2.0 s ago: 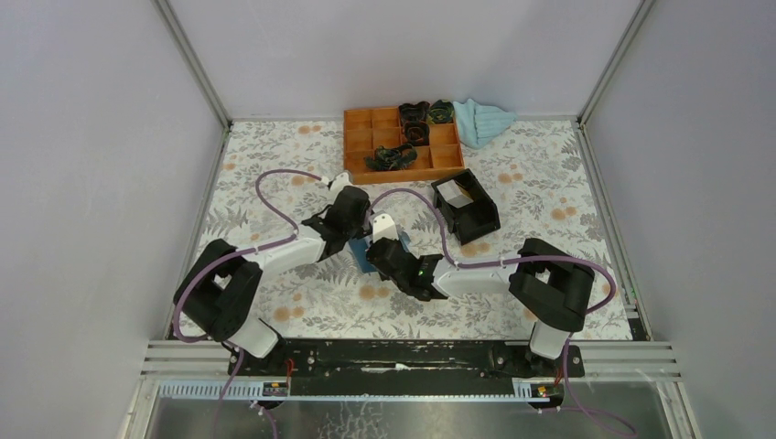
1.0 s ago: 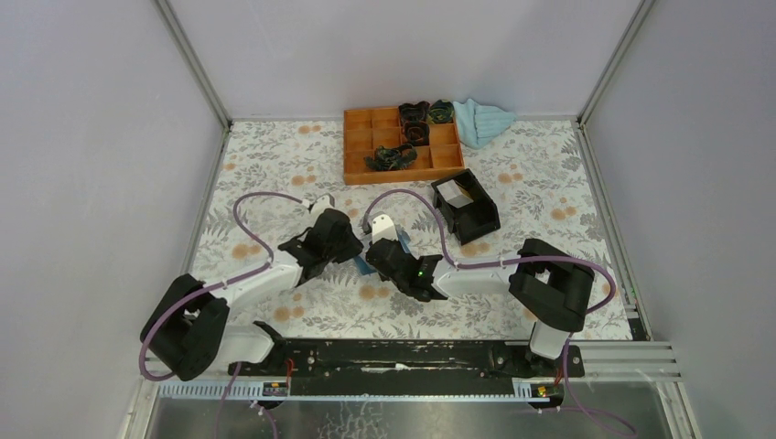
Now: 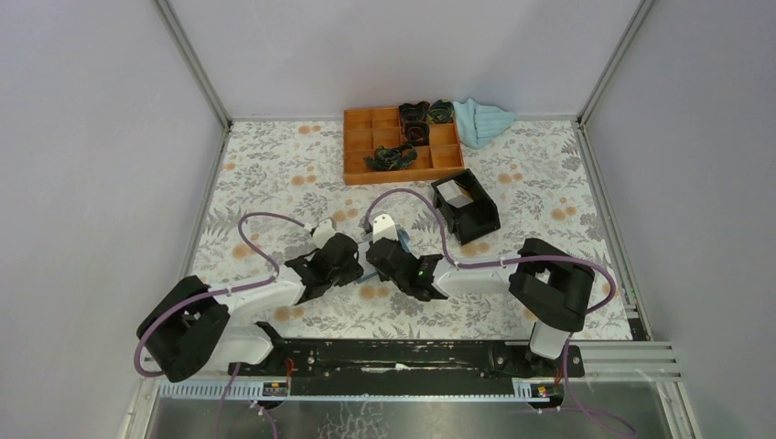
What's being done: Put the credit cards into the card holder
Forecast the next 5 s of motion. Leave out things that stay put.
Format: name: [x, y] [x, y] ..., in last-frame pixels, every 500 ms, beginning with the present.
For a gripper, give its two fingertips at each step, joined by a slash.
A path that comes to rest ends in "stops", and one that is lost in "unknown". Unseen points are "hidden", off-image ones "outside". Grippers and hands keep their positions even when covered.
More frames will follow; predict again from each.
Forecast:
robot's right gripper: [381, 257]/[381, 257] [385, 247]/[385, 247] [378, 244]/[378, 244] [380, 243]/[380, 243] [383, 241]/[383, 241] [384, 241]/[384, 241] [384, 242]/[384, 242] [386, 239]/[386, 239] stops

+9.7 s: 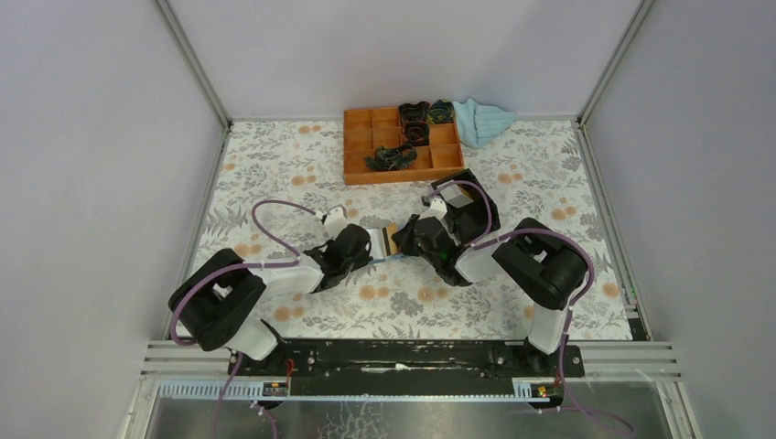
robot's left gripper: [365, 253]/[365, 253] [365, 253]/[365, 253] [364, 253]/[364, 253] [365, 253]/[365, 253] [363, 253]/[363, 253] [362, 252]/[362, 252] [362, 252]/[362, 252] [370, 250]/[370, 250] [359, 256]/[367, 253] [349, 262]/[364, 257] [348, 258]/[363, 252]
robot's right gripper: [394, 238]/[394, 238] [393, 238]/[393, 238] [393, 238]/[393, 238] [392, 240]/[392, 240] [391, 240]/[391, 240] [389, 235]/[389, 235] [393, 235]/[393, 235] [403, 235]/[403, 235] [409, 232]/[409, 232] [411, 232]/[411, 232] [408, 226]/[408, 226]

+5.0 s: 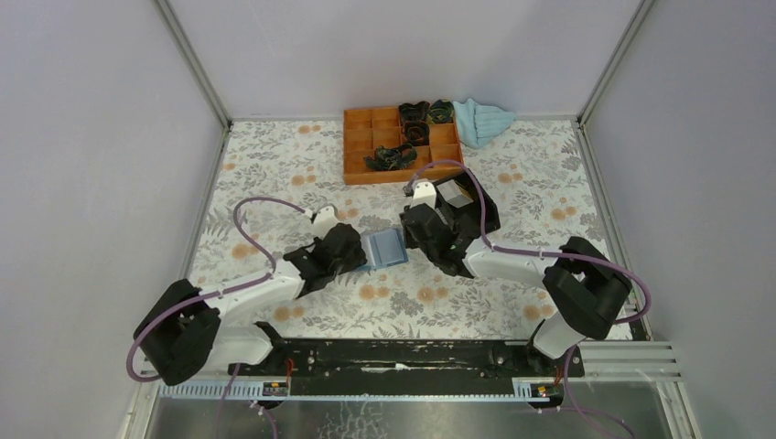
gold credit card with black stripe: hidden [398, 238] [398, 241] [392, 243] [384, 245] [379, 245] [375, 246] stops
robot's left gripper: [348, 257]/[363, 252] [353, 240]/[363, 236] [365, 245]/[371, 242] [365, 248]/[373, 243] [359, 250]/[366, 244] [360, 249]/[366, 243] [361, 246]/[367, 241] [363, 245]/[366, 242] [364, 240]/[364, 240] stops
robot's right gripper: [407, 226]/[407, 226] [395, 234]/[395, 234] [401, 240]/[401, 240] [392, 237]/[392, 237] [384, 240]/[384, 240] [380, 242]/[380, 242] [375, 245]/[375, 245] [372, 243]/[372, 243] [372, 241]/[372, 241] [373, 240]/[374, 241] [380, 239]/[382, 240]

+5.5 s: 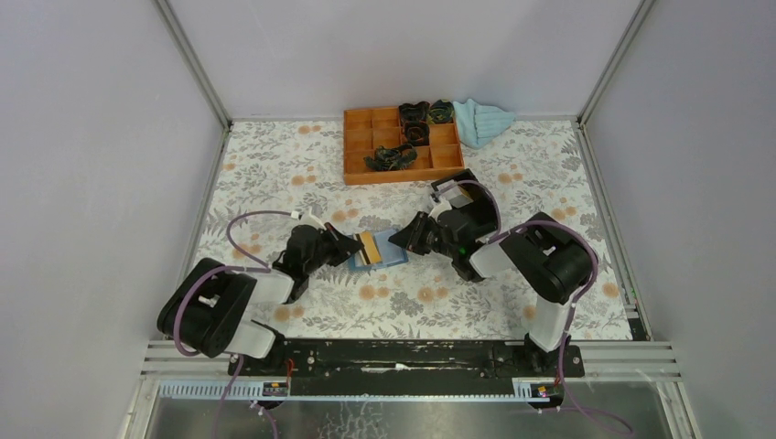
gold credit card with black stripe: [369, 249] [370, 250] [372, 250] [372, 251] [372, 252] [374, 251] [378, 250] stops
robot's left gripper: [362, 241]/[362, 241] [362, 244]/[362, 244] [364, 243]/[364, 243] [366, 244]/[366, 244] [364, 246]/[364, 246] [367, 245]/[367, 245] [371, 245]/[371, 245] [375, 244]/[378, 242] stops

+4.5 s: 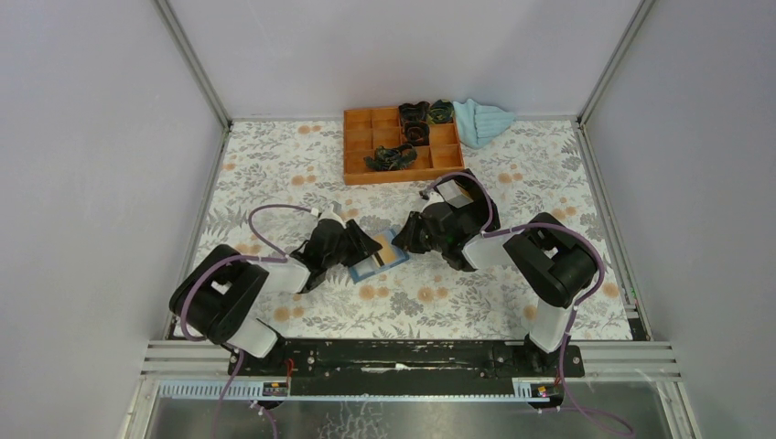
robot's right gripper: [393, 241]/[396, 242] [393, 242]/[395, 242] [392, 242]/[395, 242] [392, 242]/[395, 242] [395, 242]/[398, 242] [399, 226]/[405, 225] [423, 189]/[434, 188] [450, 184]/[461, 184] [454, 181]/[464, 181] stops

